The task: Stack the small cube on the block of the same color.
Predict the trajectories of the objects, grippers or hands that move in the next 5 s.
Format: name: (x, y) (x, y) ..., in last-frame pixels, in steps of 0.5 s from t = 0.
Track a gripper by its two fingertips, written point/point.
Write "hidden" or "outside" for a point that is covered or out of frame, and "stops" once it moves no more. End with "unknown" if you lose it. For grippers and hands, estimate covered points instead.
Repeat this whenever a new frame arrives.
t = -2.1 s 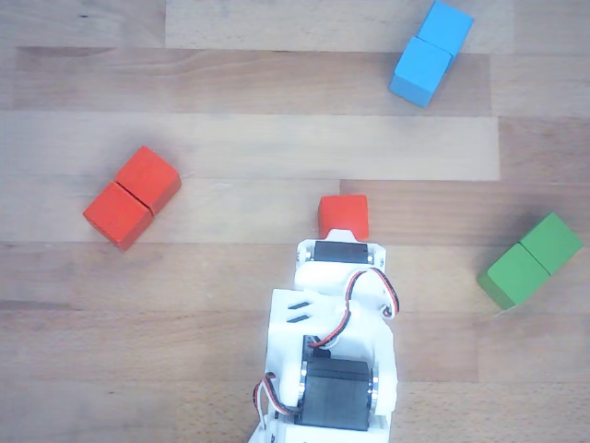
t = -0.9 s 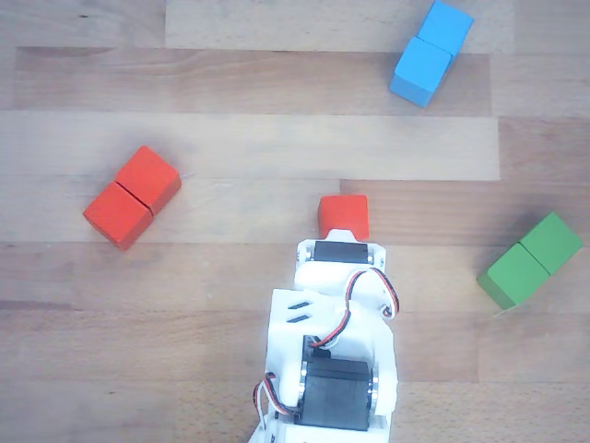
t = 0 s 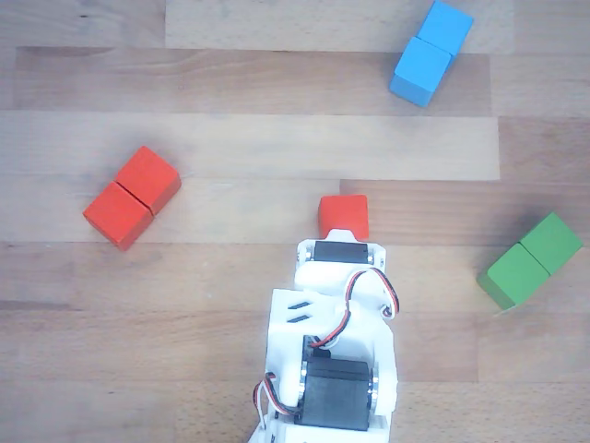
white robot gripper: (340, 231)/(339, 242) (340, 231)/(339, 242) (344, 216)/(344, 227) (348, 201)/(348, 212) (350, 179)/(350, 194) (352, 163)/(352, 188) (351, 173)/(352, 230) (350, 175)/(352, 238) (349, 184)/(351, 248) (346, 186)/(348, 245) (345, 189)/(346, 239)

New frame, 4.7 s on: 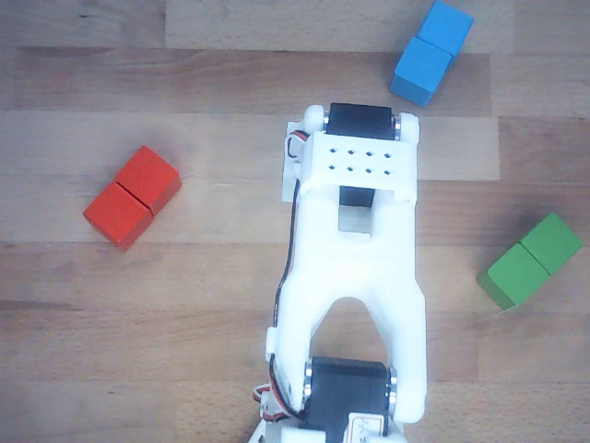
white robot gripper: (346, 185)/(347, 240) (345, 193)/(346, 239) (345, 186)/(346, 229) (290, 138)/(301, 183) (190, 106)/(214, 148) (147, 134)/(174, 173) (121, 154)/(149, 191) (118, 158)/(146, 195) (114, 156)/(142, 193) (114, 156)/(142, 193) (110, 150)/(143, 193)

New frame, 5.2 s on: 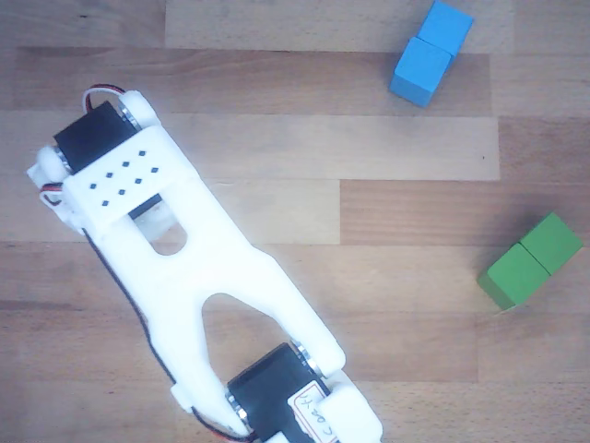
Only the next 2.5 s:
white robot gripper: (107, 146)/(143, 194) (112, 141)/(148, 188) (117, 136)/(152, 182) (227, 73)/(246, 131) (327, 138)/(330, 199) (346, 186)/(343, 245)

